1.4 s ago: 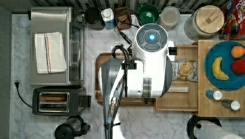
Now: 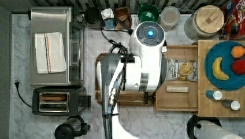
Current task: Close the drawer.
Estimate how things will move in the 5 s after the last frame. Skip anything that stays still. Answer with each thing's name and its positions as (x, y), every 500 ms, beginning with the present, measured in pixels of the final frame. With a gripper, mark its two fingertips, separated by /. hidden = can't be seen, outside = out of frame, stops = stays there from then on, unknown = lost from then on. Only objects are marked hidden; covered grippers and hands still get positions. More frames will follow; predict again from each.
wooden drawer with black handle: (178, 78) (178, 78) (178, 78) (178, 78) (178, 78) (178, 78) (184, 78) (192, 78) (202, 78) (212, 78) (213, 78)
bag of potato chips: (182, 70) (182, 70) (182, 70) (182, 70) (182, 70) (182, 70) (187, 70) (194, 70) (199, 70) hidden hidden
stick of butter: (178, 89) (178, 89) (178, 89) (178, 89) (178, 89) (178, 89) (182, 89) (189, 89) (194, 89) hidden hidden
gripper: (142, 66)/(125, 59) (133, 61)/(118, 59) (125, 59)/(120, 59) (123, 68)/(120, 68) (128, 81)/(126, 81) (137, 73)/(134, 74) (151, 71)/(148, 71) (158, 71)/(155, 71) (169, 71)/(166, 72) (187, 71)/(184, 72) (187, 71)/(184, 72)

